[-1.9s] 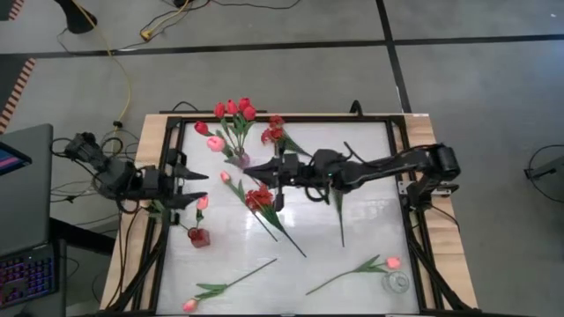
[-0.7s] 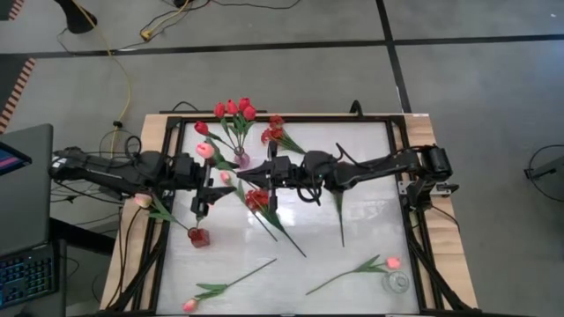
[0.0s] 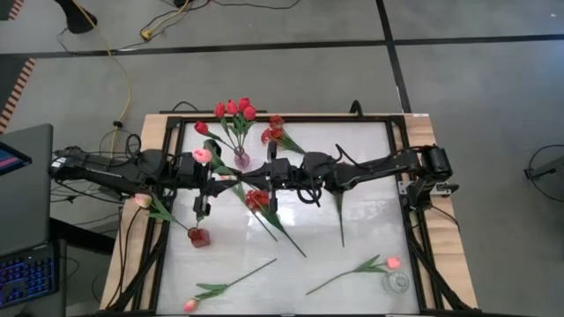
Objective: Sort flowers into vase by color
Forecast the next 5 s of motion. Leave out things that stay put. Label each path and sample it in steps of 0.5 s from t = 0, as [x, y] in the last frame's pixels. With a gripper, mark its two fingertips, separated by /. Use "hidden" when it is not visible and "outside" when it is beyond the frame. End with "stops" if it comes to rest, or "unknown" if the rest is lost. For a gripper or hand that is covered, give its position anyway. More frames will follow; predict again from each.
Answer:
pink tulip: [226, 169] [213, 164] [200, 159] [192, 167] [184, 174] [179, 181] [178, 188] [180, 194] [182, 197] [182, 200] [182, 204]
robot's left gripper: [241, 174]/[241, 181] [241, 175]/[241, 175] [217, 164]/[217, 164] [186, 161]/[186, 161] [189, 181]/[189, 181] [188, 190]/[188, 190] [190, 197]/[190, 197] [188, 201]/[188, 201] [193, 204]/[193, 204] [191, 209]/[191, 209] [190, 210]/[190, 210]
robot's right gripper: [238, 175]/[238, 174] [237, 178]/[238, 173] [241, 189]/[241, 169] [252, 193]/[251, 173] stops

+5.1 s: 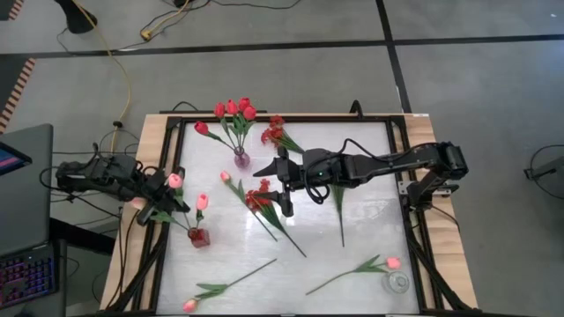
robot's left gripper: [189, 211]/[189, 211] [189, 212]/[187, 215] [192, 203]/[185, 213] [188, 191]/[180, 206] [184, 177]/[176, 195] [199, 159]/[197, 178] [227, 169]/[223, 189] [208, 180]/[202, 200] [188, 162]/[187, 182] [180, 156]/[180, 174] [182, 153]/[184, 171]
robot's right gripper: [254, 195]/[253, 175] [254, 195]/[254, 175] [254, 194]/[254, 174] [254, 193]/[254, 174] [254, 193]/[254, 174] [263, 193]/[266, 178] [267, 215]/[269, 198] [259, 228]/[261, 210] [245, 259]/[242, 240] [237, 268]/[234, 249] [240, 274]/[237, 255]

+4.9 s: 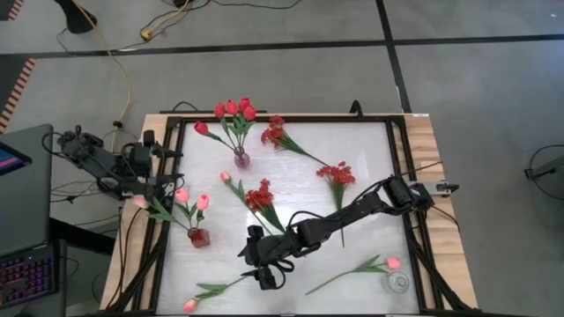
pink tulip: [227, 286] [227, 286] [227, 286] [227, 286] [227, 286] [226, 284] [221, 281] [207, 268] [189, 252] [179, 232] [197, 212]
robot's right gripper: [241, 276]/[238, 257] [226, 284]/[223, 265] [229, 293]/[225, 275] [239, 290]/[236, 273] [241, 283]/[241, 281] [240, 285]/[240, 285] [236, 282]/[236, 282] [227, 270]/[227, 270] [215, 250]/[215, 250] [204, 234]/[204, 234] [217, 213]/[217, 213]

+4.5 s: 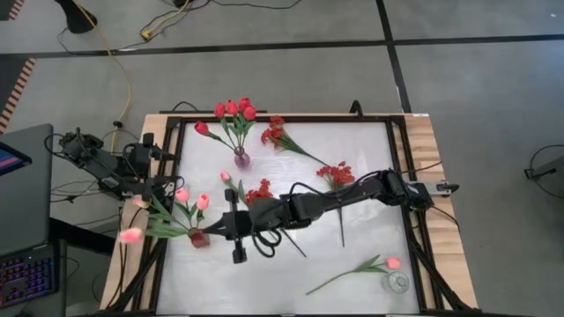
pink tulip: [179, 232] [197, 212] [215, 192] [221, 182] [214, 187] [214, 192] [213, 195] [212, 192] [212, 190] [195, 190] [173, 192]
robot's left gripper: [182, 160]/[182, 177] [177, 151]/[178, 168] [174, 163]/[168, 182] [187, 175]/[180, 196] [212, 187]/[206, 210] [229, 179]/[227, 202] [228, 182]/[223, 205] [227, 188]/[224, 203] [226, 195]/[225, 196] [225, 195]/[225, 195] [213, 185]/[213, 185]
robot's right gripper: [204, 234]/[204, 234] [217, 213]/[217, 213] [239, 191]/[239, 191] [234, 186]/[234, 185] [229, 194]/[229, 194] [229, 200]/[229, 200] [229, 199]/[229, 199] [229, 199]/[229, 198] [229, 199]/[229, 197] [229, 200]/[229, 197] [224, 210]/[223, 191]

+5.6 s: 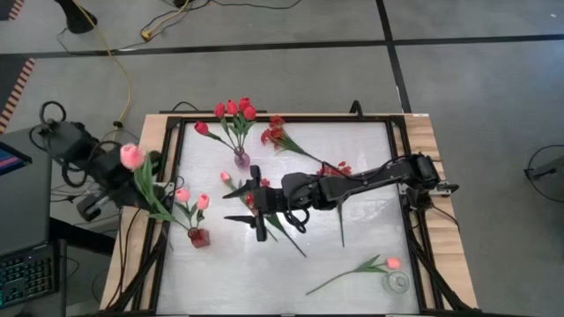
pink tulip: [148, 194] [156, 216] [163, 227] [169, 222] [175, 218] [179, 220] [183, 221] [188, 219] stops
robot's left gripper: [158, 208]/[158, 208] [173, 232]/[173, 232] [168, 241]/[168, 241] [177, 222]/[177, 222] [181, 221]/[181, 221] [184, 224]/[184, 224] [187, 225]/[187, 225] [187, 221]/[184, 230] [172, 215]/[164, 230] [171, 178]/[165, 194] [169, 153]/[162, 167]
robot's right gripper: [225, 219]/[223, 199] [229, 226]/[228, 207] [232, 227]/[231, 209] [233, 229]/[231, 210] [232, 229]/[231, 210] [232, 229]/[231, 210] [232, 227]/[230, 208] [232, 227]/[230, 208] [231, 226]/[231, 207] [233, 227]/[237, 213] [235, 211]/[243, 200]

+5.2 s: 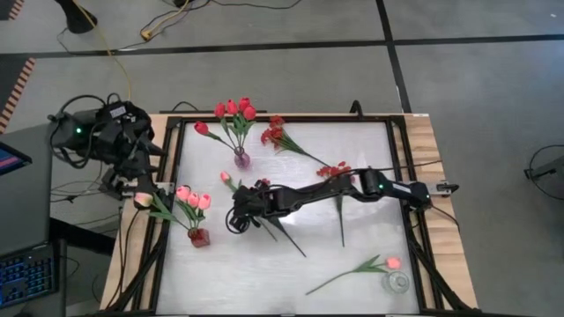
pink tulip: [248, 206] [248, 206] [243, 210] [239, 201] [249, 179] [243, 183] [221, 207] [200, 230] [198, 246] [204, 249] [210, 243]
robot's left gripper: [168, 157]/[162, 171] [169, 159]/[162, 173] [170, 160]/[163, 174] [170, 162]/[163, 175] [171, 162]/[164, 176] [171, 183]/[164, 198] [187, 218]/[183, 235] [201, 244]/[198, 260] [214, 254]/[207, 270] [208, 242]/[201, 259] [223, 239]/[218, 256]
robot's right gripper: [234, 208]/[242, 197] [242, 205]/[250, 194] [246, 217]/[251, 208] [246, 209]/[247, 209] [262, 182]/[262, 182] [259, 182]/[259, 181] [234, 195]/[234, 195] [214, 235]/[214, 234] [217, 250]/[217, 249] [216, 242]/[216, 242] [216, 244]/[216, 243]

